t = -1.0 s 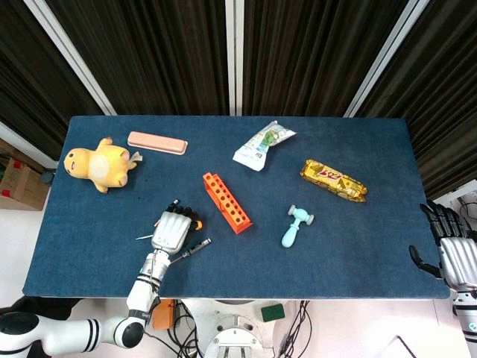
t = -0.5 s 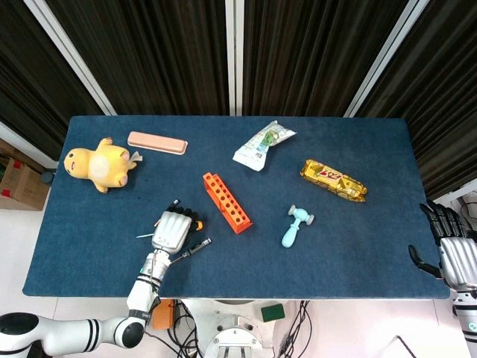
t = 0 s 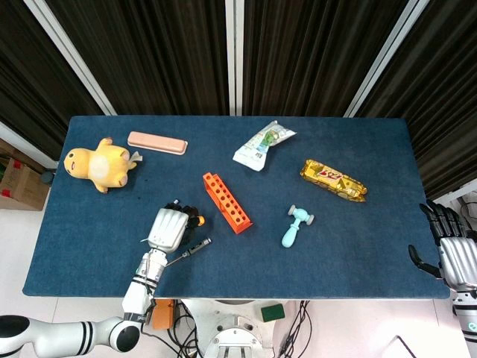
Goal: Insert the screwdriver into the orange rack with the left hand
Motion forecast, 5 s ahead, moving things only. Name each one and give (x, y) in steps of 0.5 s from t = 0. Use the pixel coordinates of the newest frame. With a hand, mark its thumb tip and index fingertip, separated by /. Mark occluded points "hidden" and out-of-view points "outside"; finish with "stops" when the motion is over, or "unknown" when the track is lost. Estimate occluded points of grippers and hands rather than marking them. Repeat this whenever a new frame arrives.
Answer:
black screwdriver with yellow cap: (180, 227) (177, 209) (194, 182) (218, 171) (229, 169) (231, 171) (230, 172) (230, 177) (230, 183) (227, 188) (224, 193)
left robot hand: (190, 226)/(195, 216) (184, 210)/(186, 200) (193, 193)/(198, 172) (215, 183)/(220, 159) (226, 181)/(230, 156) (228, 183)/(231, 157) (227, 184)/(230, 159) (227, 188)/(231, 165) (227, 194)/(230, 172) (224, 200)/(227, 177) (222, 205)/(225, 182)

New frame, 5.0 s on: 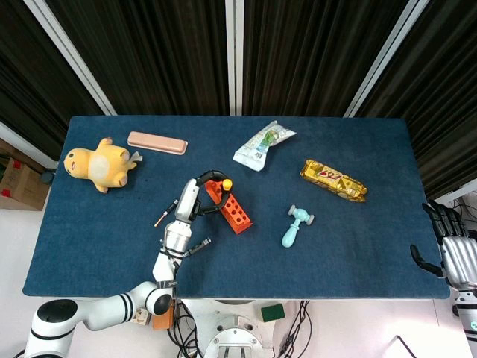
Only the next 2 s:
left robot hand: (222, 205)/(225, 182) (222, 206)/(225, 181) (220, 204)/(223, 174) (196, 206)/(193, 166) (162, 212)/(155, 166)

